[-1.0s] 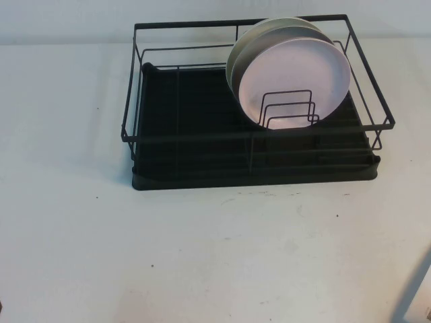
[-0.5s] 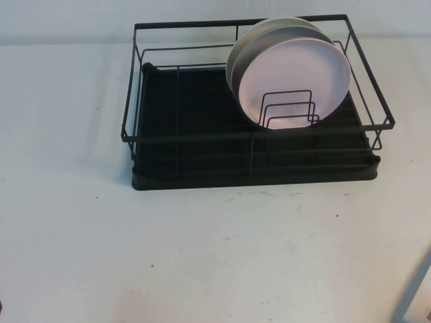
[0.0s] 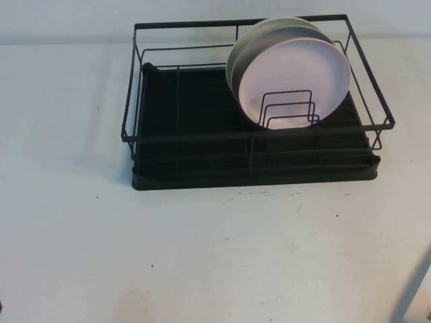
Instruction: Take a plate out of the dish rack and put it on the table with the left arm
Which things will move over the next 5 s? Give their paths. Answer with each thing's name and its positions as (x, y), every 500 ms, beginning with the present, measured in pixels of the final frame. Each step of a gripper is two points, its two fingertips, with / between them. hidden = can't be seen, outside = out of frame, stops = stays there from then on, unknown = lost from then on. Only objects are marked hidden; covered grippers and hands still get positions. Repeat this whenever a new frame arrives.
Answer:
pink plate: (294, 83) (294, 83) (294, 83) (294, 83) (294, 83) (294, 83) (294, 83) (294, 83) (294, 83) (295, 83) (300, 69)
robot's left gripper: outside outside outside (30, 257)/(30, 257) (96, 151)/(96, 151) (134, 54)/(148, 69) (228, 55)/(245, 82) (256, 44)/(274, 65) (259, 48)/(277, 66) (261, 53)/(270, 60) (265, 50)/(267, 52)

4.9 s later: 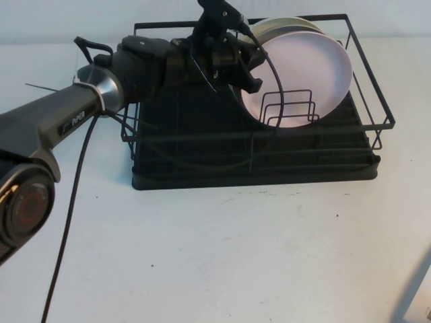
pink plate: (297, 79) (314, 28) (300, 67) (264, 204) (244, 229) (242, 232) (247, 234) stops
robot's left gripper: (263, 53)/(265, 55) outside/(269, 1) (254, 20)/(256, 22) (215, 151)/(216, 151) (196, 212)/(198, 213) (187, 203)/(196, 207) (164, 181)/(171, 185) (107, 168)/(108, 169) (97, 253)/(98, 253) (65, 276)/(65, 277) outside

